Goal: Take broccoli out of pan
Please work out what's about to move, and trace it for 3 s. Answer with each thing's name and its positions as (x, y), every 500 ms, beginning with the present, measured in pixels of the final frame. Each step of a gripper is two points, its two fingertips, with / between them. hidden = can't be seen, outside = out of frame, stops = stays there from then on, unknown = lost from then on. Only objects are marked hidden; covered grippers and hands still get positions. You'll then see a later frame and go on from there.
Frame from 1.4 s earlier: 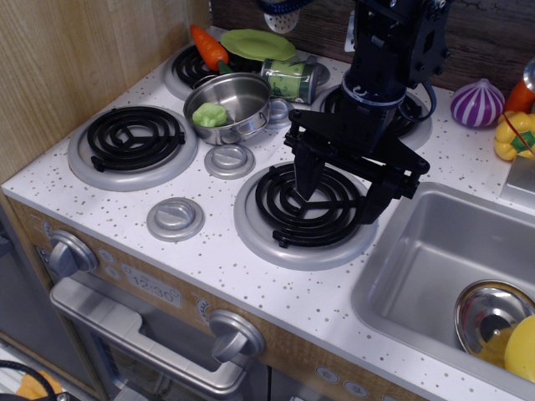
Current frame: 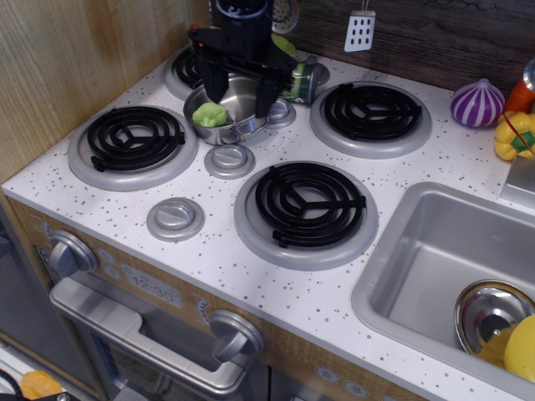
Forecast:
green toy broccoli: (209, 116) (211, 116) (212, 116) (214, 117) (210, 106) (186, 89) (147, 102)
black robot gripper: (216, 103)/(262, 117) (208, 111)/(250, 122) (200, 119)/(239, 127) (199, 122)/(234, 129) (195, 111)/(229, 121) (172, 93)/(207, 108) (135, 103)/(170, 119)

